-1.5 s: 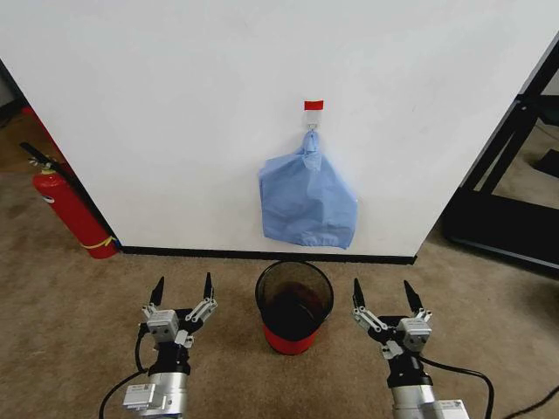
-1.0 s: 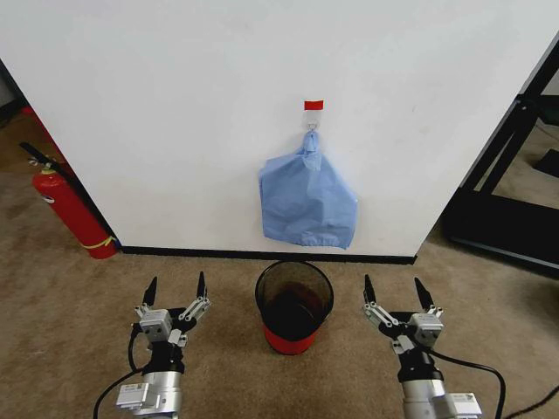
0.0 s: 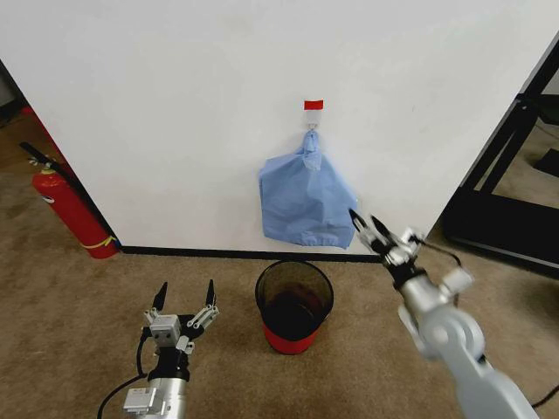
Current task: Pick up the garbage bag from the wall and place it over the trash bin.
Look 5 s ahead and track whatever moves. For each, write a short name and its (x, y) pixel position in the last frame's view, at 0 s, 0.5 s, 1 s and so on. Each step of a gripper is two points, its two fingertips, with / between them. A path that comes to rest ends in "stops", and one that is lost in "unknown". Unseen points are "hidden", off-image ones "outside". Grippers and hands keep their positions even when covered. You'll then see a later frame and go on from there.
light blue garbage bag: (308, 197) (308, 197) (308, 197) (308, 197) (309, 197) (309, 196) (310, 197) (312, 202) (315, 212) (320, 217) (320, 220)
robot's right gripper: (373, 217)/(355, 212) (330, 179)/(318, 171) (314, 168)/(303, 160) (313, 162)/(307, 156) (320, 158)/(320, 158) (318, 166)/(318, 166) (316, 200)/(316, 200) (322, 242)/(322, 242) (327, 281)/(326, 281) (325, 301)/(325, 301) (329, 309)/(329, 309)

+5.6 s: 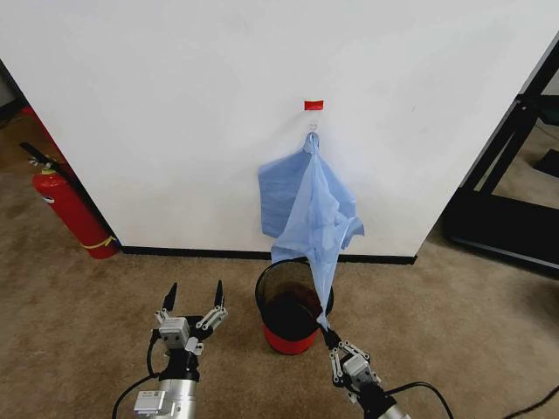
light blue garbage bag: (319, 224) (319, 225) (313, 219) (317, 215) (320, 216) (320, 216) (320, 216) (320, 211) (317, 210) stops
robot's left gripper: (178, 285)/(218, 283) (179, 286)/(219, 283) (184, 282)/(224, 280) (230, 242)/(268, 248) (293, 227)/(328, 239) (305, 229)/(334, 242) (309, 237)/(319, 241) (315, 230)/(315, 230) (302, 222)/(302, 222) (304, 226)/(304, 226) (311, 226)/(311, 226)
robot's right gripper: (323, 326)/(323, 326) (324, 330)/(324, 330) (338, 291)/(338, 291) (352, 270)/(352, 270) (358, 270)/(358, 270) (361, 272)/(361, 272) (362, 270)/(362, 270) (366, 267)/(366, 267) (384, 263)/(373, 263) (409, 224)/(376, 231) (368, 218)/(337, 231)

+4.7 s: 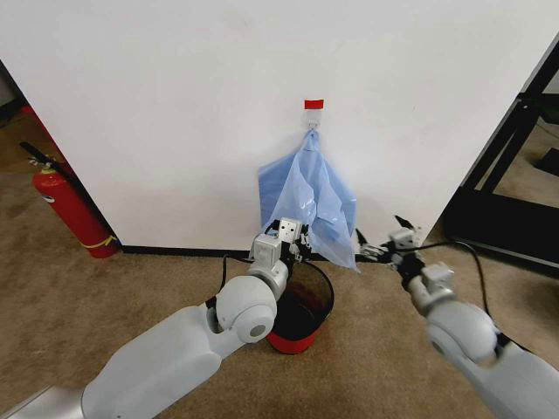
light blue garbage bag: (313, 211) (313, 211) (313, 210) (313, 209) (311, 210) (310, 218) (310, 230) (314, 242) (312, 226) (310, 210) (299, 240)
robot's left gripper: (306, 227)/(306, 227) (309, 228)/(309, 228) (311, 232)/(311, 232) (310, 233)/(310, 233) (306, 234)/(306, 235) (290, 252)/(290, 253) (280, 259)/(280, 259) (283, 269)/(283, 269) (274, 227)/(275, 227) (268, 213)/(268, 213) (266, 225)/(267, 225)
robot's right gripper: (394, 216)/(360, 228) (363, 218)/(333, 232) (350, 211)/(328, 223) (347, 212)/(340, 215) (348, 209)/(348, 209) (347, 242)/(347, 242) (345, 256)/(345, 256) (351, 266)/(351, 266) (360, 220)/(360, 220) (351, 185)/(351, 185) (331, 210)/(331, 210)

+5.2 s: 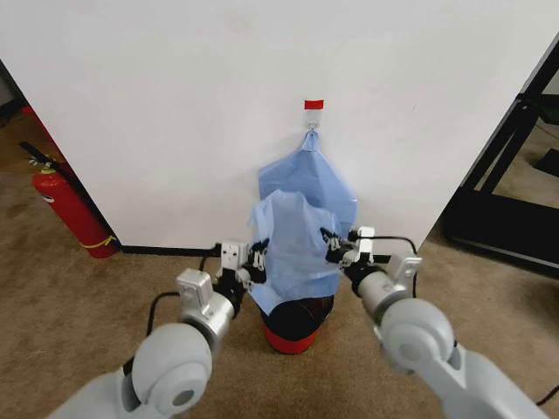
light blue garbage bag: (295, 251) (288, 258) (288, 268) (293, 271) (295, 280) (300, 294) (302, 301) (303, 307) stops
robot's left gripper: (266, 240)/(266, 240) (262, 281)/(263, 281) (260, 292)/(260, 292) (264, 291)/(264, 291) (258, 307)/(259, 307) (264, 336)/(264, 336) (258, 341)/(258, 341) (266, 339)/(266, 339) (262, 339)/(262, 339) (261, 338)/(263, 338) (247, 342)/(268, 347)
robot's right gripper: (324, 227)/(324, 227) (309, 258)/(309, 258) (320, 287)/(320, 287) (327, 274)/(327, 274) (339, 296)/(339, 296) (351, 314)/(351, 314) (356, 312)/(356, 312) (354, 306)/(354, 306) (350, 302)/(350, 302) (346, 299)/(346, 299) (354, 303)/(341, 302)

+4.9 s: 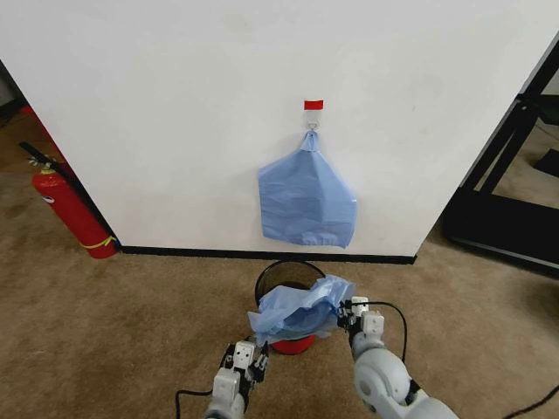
light blue garbage bag: (301, 310) (300, 311) (300, 311) (300, 311) (300, 311) (300, 311) (299, 306) (296, 298) (296, 292) (302, 298) (302, 302)
black and red mesh trash bin: (293, 306) (293, 306) (293, 306) (293, 306) (293, 306) (293, 306) (289, 304) (282, 301) (278, 301) (285, 307) (287, 307)
robot's left gripper: (250, 340)/(266, 343) (231, 344)/(267, 354) (222, 287)/(259, 294) (268, 255)/(294, 268) (270, 249)/(289, 267) (281, 263)/(294, 276) (283, 267)/(286, 270) (263, 266)/(264, 266) (248, 276)/(249, 276) (259, 287)/(259, 287) (254, 288)/(256, 288)
robot's right gripper: (351, 302)/(342, 301) (369, 308)/(341, 307) (384, 306)/(348, 315) (401, 282)/(364, 287) (415, 281)/(373, 288) (423, 271)/(380, 277) (421, 270)/(379, 274) (420, 270)/(379, 273) (417, 272)/(377, 273) (415, 275)/(374, 277) (412, 277)/(372, 279)

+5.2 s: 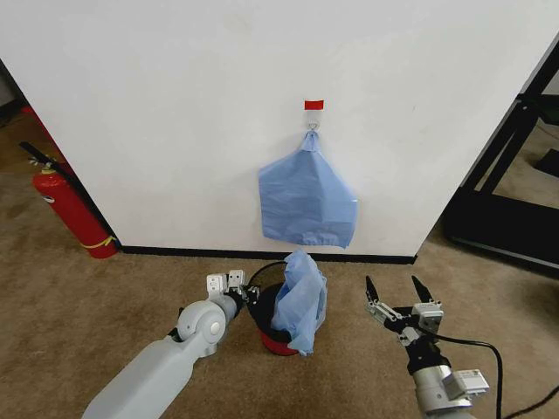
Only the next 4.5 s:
robot's left gripper: (253, 287)/(261, 287) (231, 268)/(255, 270) (276, 260)/(309, 273) (317, 266)/(346, 281) (306, 276)/(320, 283) (312, 280)/(312, 280) (323, 275)/(323, 275) (306, 275)/(307, 275) (302, 279)/(302, 279) (300, 282)/(300, 282)
robot's right gripper: (411, 277)/(371, 278) (410, 276)/(370, 277) (450, 288)/(408, 282) (448, 290)/(406, 284) (442, 286)/(401, 280) (424, 289)/(385, 285) (377, 276)/(345, 279) (345, 276)/(317, 282) (326, 287)/(312, 290) (319, 291)/(319, 291)

